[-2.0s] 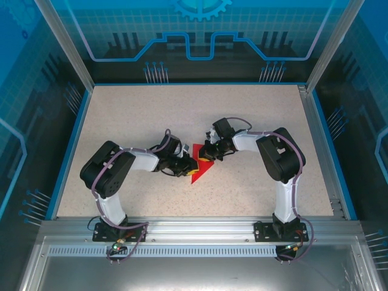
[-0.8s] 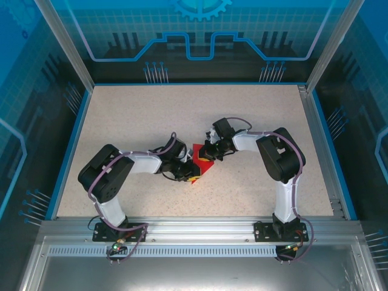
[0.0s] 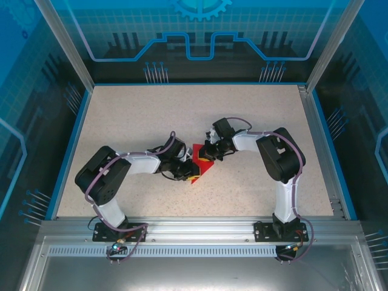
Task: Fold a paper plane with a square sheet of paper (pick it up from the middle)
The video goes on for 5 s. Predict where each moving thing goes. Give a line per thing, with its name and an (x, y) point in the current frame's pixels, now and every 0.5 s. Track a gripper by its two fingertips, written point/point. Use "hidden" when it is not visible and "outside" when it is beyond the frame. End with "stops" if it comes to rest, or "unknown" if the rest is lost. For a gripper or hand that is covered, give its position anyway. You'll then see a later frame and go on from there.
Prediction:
robot's left gripper: (197, 177)/(200, 176) (195, 182)/(197, 181) (190, 183)/(193, 181) (198, 165)/(200, 163) (200, 171)/(200, 170) stops
robot's right gripper: (199, 159)/(200, 159) (199, 159)/(200, 159) (199, 159)/(200, 159) (199, 159)/(200, 159) (199, 158)/(200, 159) (199, 151)/(200, 151) (200, 158)/(200, 158) (206, 150)/(206, 150) (211, 140)/(211, 140) (213, 130)/(213, 130) (205, 148)/(205, 148)

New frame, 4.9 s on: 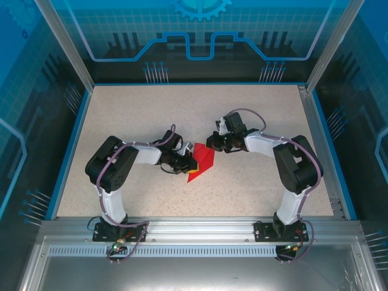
robot's left gripper: (197, 170)/(197, 170) (196, 171)/(197, 171) (196, 171)/(197, 171) (195, 164)/(198, 162) (198, 165)/(200, 163) (194, 172)/(195, 171) (190, 176)/(192, 175) (192, 178)/(194, 177) (187, 184)/(189, 184) (178, 182)/(182, 180) (187, 166)/(193, 163)
robot's right gripper: (206, 146)/(206, 146) (200, 149)/(200, 149) (199, 157)/(199, 157) (199, 157)/(199, 157) (199, 157)/(199, 157) (199, 157)/(199, 157) (199, 157)/(199, 157) (199, 157)/(199, 157) (199, 157)/(199, 157) (198, 157)/(199, 157) (201, 150)/(205, 151)

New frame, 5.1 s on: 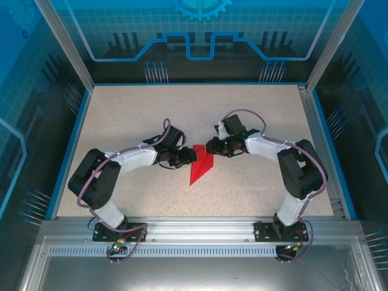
red folded paper: (201, 161) (201, 161) (201, 161) (201, 161) (201, 160) (208, 155) (218, 148) (228, 141) (215, 154) (211, 155) (207, 156)
robot's left gripper: (189, 163)/(195, 161) (189, 163)/(196, 162) (189, 165)/(194, 163) (189, 165)/(194, 164) (189, 165)/(193, 164) (189, 165)/(193, 164) (186, 165)/(190, 164) (165, 155)/(172, 153) (152, 157)/(159, 154) (149, 159)/(157, 155) (171, 162)/(178, 159)
robot's right gripper: (207, 151)/(211, 152) (210, 161)/(215, 163) (210, 161)/(214, 163) (209, 160)/(213, 163) (204, 158)/(209, 160) (201, 154)/(206, 157) (201, 153)/(201, 154) (227, 132)/(227, 132) (208, 148)/(209, 148) (188, 155)/(200, 152) (203, 151)/(205, 151)

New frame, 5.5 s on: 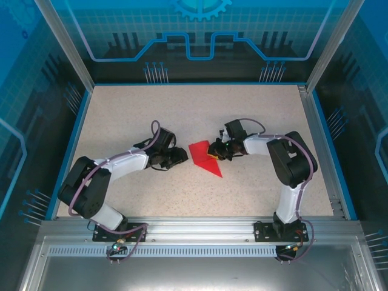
robot's left gripper: (178, 162)/(185, 159) (182, 161)/(189, 158) (184, 163)/(191, 159) (186, 162)/(194, 158) (190, 161)/(197, 157) (193, 162)/(199, 157) (195, 155)/(199, 151) (198, 152)/(201, 150) (199, 152)/(199, 151) (195, 151)/(196, 151) (195, 151)/(195, 151)
robot's right gripper: (208, 154)/(211, 156) (210, 154)/(214, 157) (208, 158)/(210, 158) (212, 164)/(214, 164) (213, 163)/(214, 164) (213, 163)/(214, 164) (213, 164)/(214, 164) (213, 164)/(214, 165) (211, 162)/(215, 164) (208, 163)/(214, 161) (196, 172)/(202, 166)

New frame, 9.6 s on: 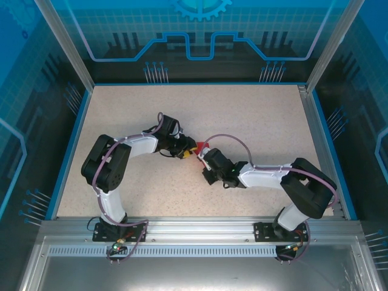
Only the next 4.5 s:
robot's left gripper: (191, 153)/(196, 149) (185, 148)/(192, 142) (184, 150)/(191, 144) (184, 152)/(190, 147) (189, 152)/(194, 148) (196, 157)/(201, 154) (203, 155)/(208, 151) (207, 155)/(212, 152) stops
robot's right gripper: (207, 168)/(207, 168) (209, 168)/(209, 168) (209, 168)/(209, 168) (211, 167)/(211, 167) (213, 165)/(213, 165) stops

